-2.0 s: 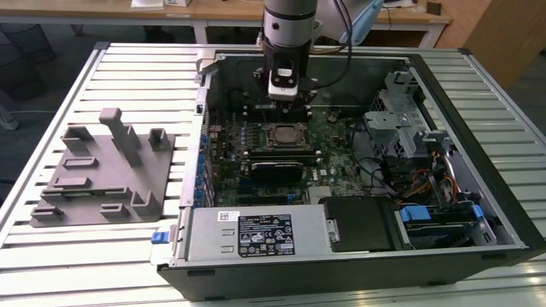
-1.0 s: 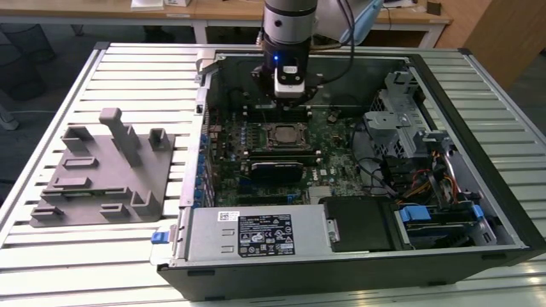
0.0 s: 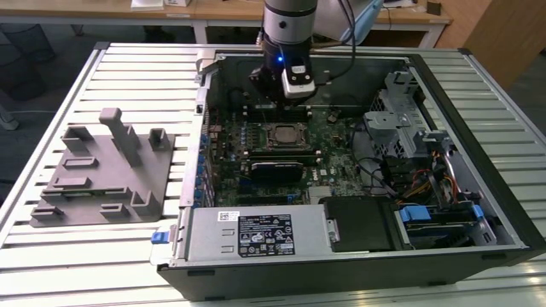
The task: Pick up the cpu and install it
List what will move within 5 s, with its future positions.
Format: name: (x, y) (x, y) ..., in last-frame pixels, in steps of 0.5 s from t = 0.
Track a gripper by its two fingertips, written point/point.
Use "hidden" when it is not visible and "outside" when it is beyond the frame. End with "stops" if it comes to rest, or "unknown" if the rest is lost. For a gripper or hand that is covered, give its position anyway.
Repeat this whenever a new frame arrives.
metal CPU socket lever: (283, 124) (283, 124) (283, 124) (283, 124) (283, 124) (283, 124) (283, 124) (283, 124) (280, 123) (273, 120) (266, 117)
gripper: (280, 120)/(279, 120) (280, 120)/(279, 120) (279, 120)/(279, 120) (279, 120)/(279, 120) (279, 121)/(278, 121) (272, 121)/(272, 121) (267, 121)/(267, 121) (265, 121)/(264, 121) (261, 121)/(260, 121) (258, 120)/(257, 120) (257, 118)/(257, 118)

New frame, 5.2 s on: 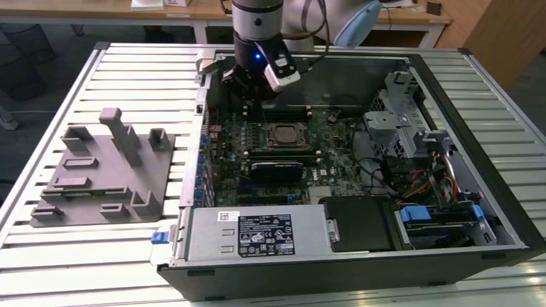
metal CPU socket lever: (263, 116) (264, 115) (265, 114) (265, 114) (271, 114) (280, 117) stops
gripper: (257, 117)/(256, 117) (256, 115)/(256, 115) (256, 115)/(256, 115) (259, 115)/(259, 115) (268, 115)/(267, 115) (272, 114)/(271, 114) (273, 114)/(273, 114) (276, 115)/(275, 115) (277, 117)/(277, 117) stops

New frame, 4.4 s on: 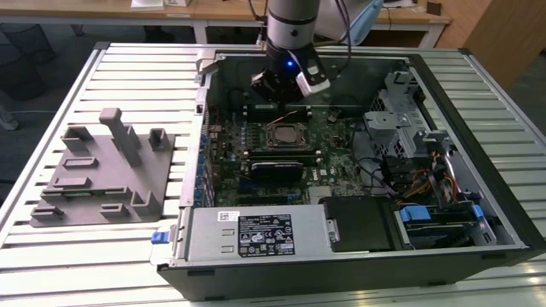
gripper: (279, 118)/(279, 118) (280, 119)/(280, 119) (281, 119)/(281, 119) (282, 120)/(282, 120) (283, 120)/(283, 120) (285, 121)/(284, 121) (286, 122)/(286, 122) (287, 123)/(287, 123) stops

